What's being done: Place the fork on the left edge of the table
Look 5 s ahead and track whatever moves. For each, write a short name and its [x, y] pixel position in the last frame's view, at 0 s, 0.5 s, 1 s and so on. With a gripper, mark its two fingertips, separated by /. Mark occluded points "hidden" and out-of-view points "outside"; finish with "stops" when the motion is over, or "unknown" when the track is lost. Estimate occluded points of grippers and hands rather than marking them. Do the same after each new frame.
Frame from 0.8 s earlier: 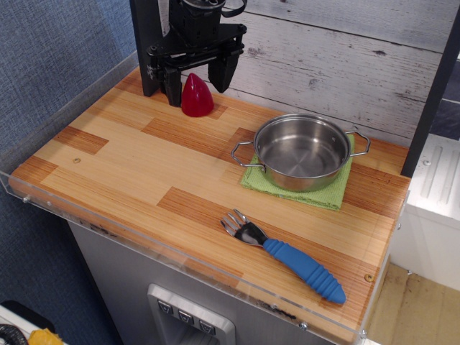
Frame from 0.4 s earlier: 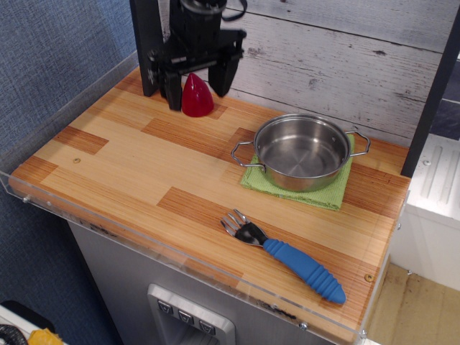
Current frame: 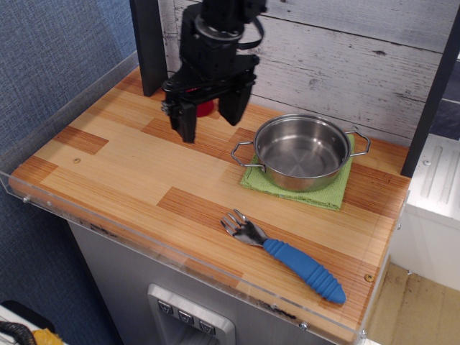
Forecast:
blue-handled fork: [287, 259] [287, 259] [287, 259] [287, 259] [285, 257] [282, 255] [269, 235] [215, 190] [156, 164] [132, 172] [125, 177]
black robot gripper: [188, 142]/[234, 124] [236, 195]/[277, 164] [272, 243]/[311, 206] [289, 272]/[325, 233] [289, 276]/[320, 244] [287, 278]/[312, 253] [275, 260]/[295, 239] [221, 215]/[240, 194] [164, 187]/[183, 167] [141, 193]/[158, 174] [133, 198]/[150, 179]

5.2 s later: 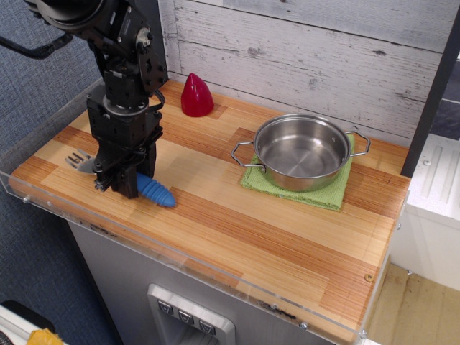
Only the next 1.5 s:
blue-handled fork: [123, 178] [116, 180] [113, 183] [113, 183]
black robot gripper: [131, 198]/[148, 180] [122, 200]/[140, 180] [107, 205]/[134, 177] [113, 180]/[147, 154]

